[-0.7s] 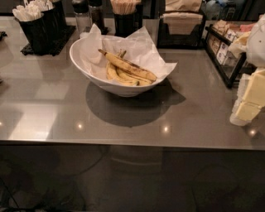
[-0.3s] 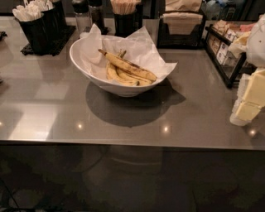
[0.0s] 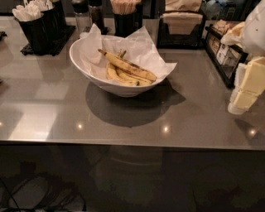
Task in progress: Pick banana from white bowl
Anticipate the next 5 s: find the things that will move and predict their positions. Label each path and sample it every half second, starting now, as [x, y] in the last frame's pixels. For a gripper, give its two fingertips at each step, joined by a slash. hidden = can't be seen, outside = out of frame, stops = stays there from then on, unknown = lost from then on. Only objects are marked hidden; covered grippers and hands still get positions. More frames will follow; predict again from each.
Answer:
robot gripper: [234, 111]/[222, 41] [210, 85]/[191, 30] [197, 72]/[179, 21] [183, 67]/[169, 20] [158, 69]/[144, 32] [151, 72]/[141, 37] [149, 72]/[141, 38] [144, 67]/[140, 47] [140, 69]/[138, 52] [137, 73]/[135, 55] [135, 72]/[134, 57]

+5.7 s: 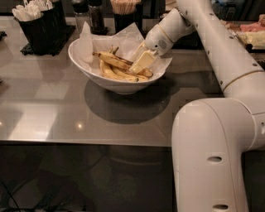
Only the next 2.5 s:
brown-spotted banana: [123, 64] [131, 65] [140, 65] [153, 66] [166, 67] [175, 68]
robot gripper: [132, 71]/[132, 59] [139, 69]/[138, 58] [146, 67]/[144, 57] [161, 69]/[158, 58] [175, 71]/[173, 59] [185, 72]/[182, 60]

